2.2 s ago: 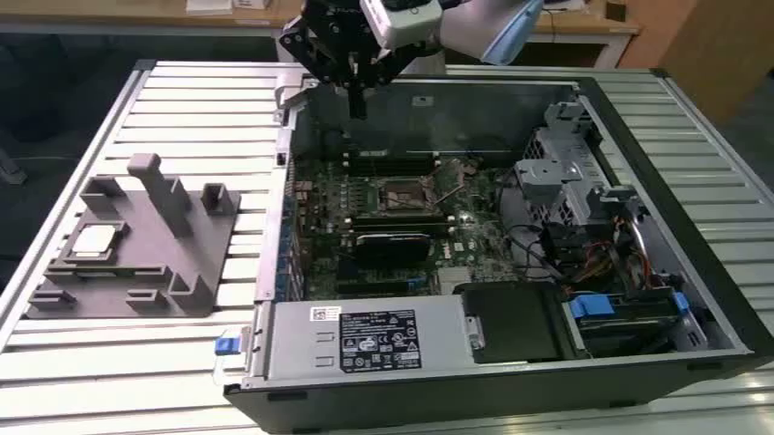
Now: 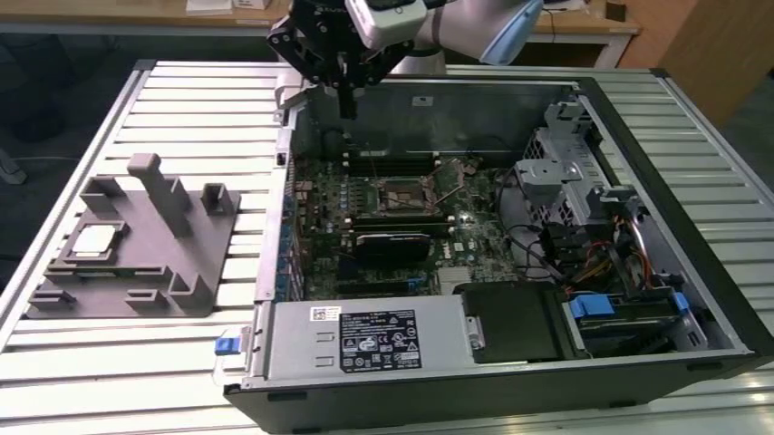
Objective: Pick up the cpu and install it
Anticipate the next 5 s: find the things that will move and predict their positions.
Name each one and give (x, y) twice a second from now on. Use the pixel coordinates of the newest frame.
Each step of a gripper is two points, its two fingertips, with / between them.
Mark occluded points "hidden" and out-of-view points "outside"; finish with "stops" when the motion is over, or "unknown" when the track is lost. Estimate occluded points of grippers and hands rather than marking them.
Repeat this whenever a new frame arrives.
gripper: (347, 113)/(346, 113) (341, 113)/(340, 113) (334, 113)/(334, 113) (327, 113)/(326, 113) (318, 113)/(318, 113) (310, 113)/(310, 113) (302, 113)/(301, 113) (292, 113)/(291, 113) (283, 113)/(283, 113) (275, 113)/(275, 113) (267, 113)/(266, 113)

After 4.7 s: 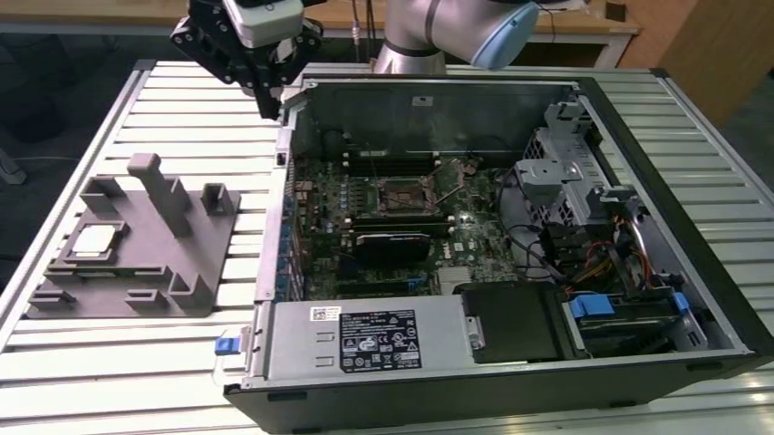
gripper: (272, 113)/(271, 113) (264, 113)/(263, 113) (256, 113)/(255, 113) (250, 113)/(249, 113) (244, 113)/(244, 113) (239, 113)/(239, 113) (236, 113)/(235, 113) (233, 113)/(232, 113) (229, 113)/(228, 113) (223, 113)/(223, 113) (217, 113)/(216, 113)

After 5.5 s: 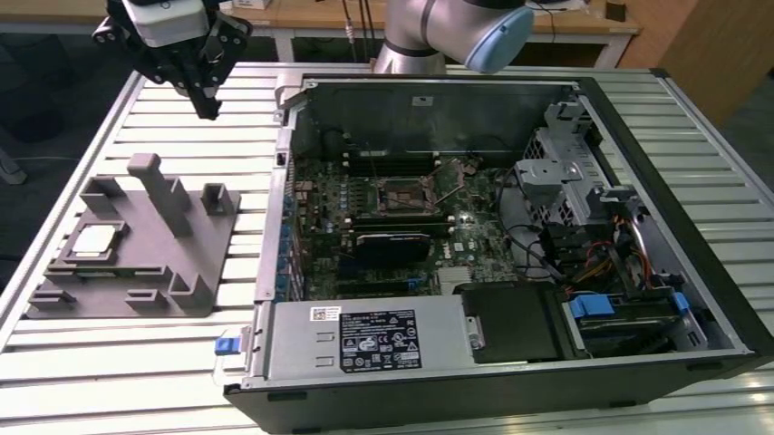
gripper: (209, 113)/(209, 113) (203, 113)/(203, 113) (197, 113)/(197, 113) (190, 113)/(190, 113) (184, 113)/(184, 113) (176, 115)/(175, 115) (167, 116)/(167, 116) (159, 117)/(159, 117) (152, 117)/(151, 117) (144, 118)/(143, 118) (135, 119)/(134, 119)

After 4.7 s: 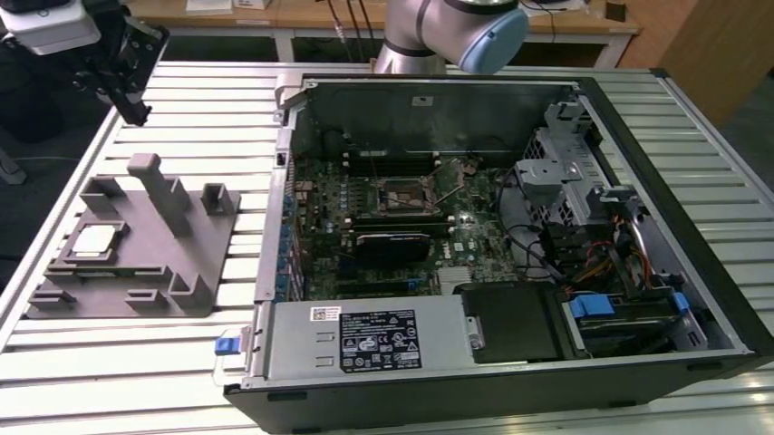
gripper: (140, 118)/(140, 118) (131, 119)/(131, 119) (123, 120)/(123, 120) (115, 122)/(114, 122) (110, 124)/(110, 124) (106, 127)/(106, 127) (101, 130)/(100, 130) (93, 133)/(93, 133) (87, 135)/(86, 135) (79, 137)/(79, 137) (76, 141)/(75, 141)

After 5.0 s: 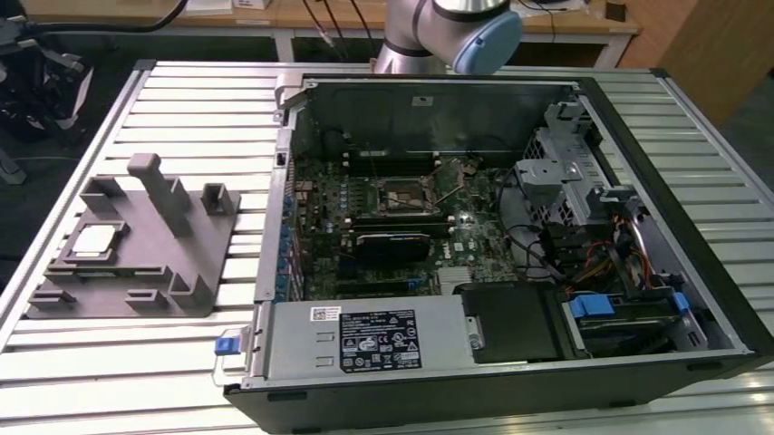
gripper: (76, 141)/(75, 141) (74, 146)/(74, 146) (73, 150)/(72, 150) (72, 154)/(72, 154) (73, 158)/(72, 158) (73, 161)/(72, 161) (74, 165)/(74, 165) (77, 170)/(77, 170) (81, 174)/(80, 174) stops

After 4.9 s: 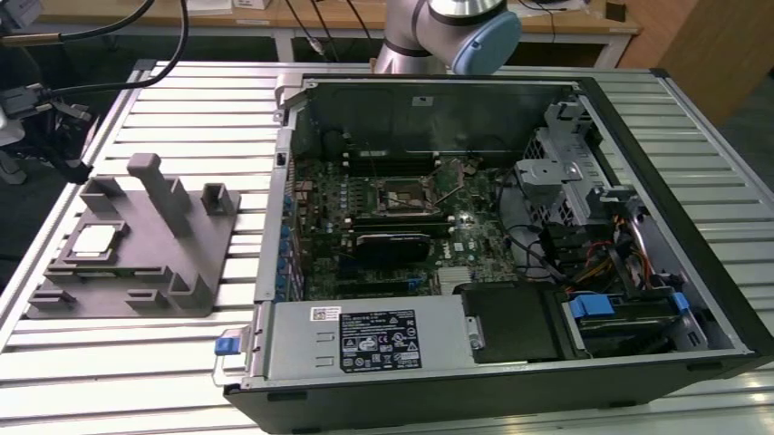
gripper: (83, 177)/(82, 177) (84, 178)/(83, 178) (85, 179)/(84, 179) (86, 181)/(85, 181) (87, 183)/(87, 183) (89, 185)/(88, 185) (91, 188)/(90, 188) (94, 192)/(93, 192) (92, 194)/(92, 194) (89, 197)/(88, 197) (83, 200)/(83, 200)

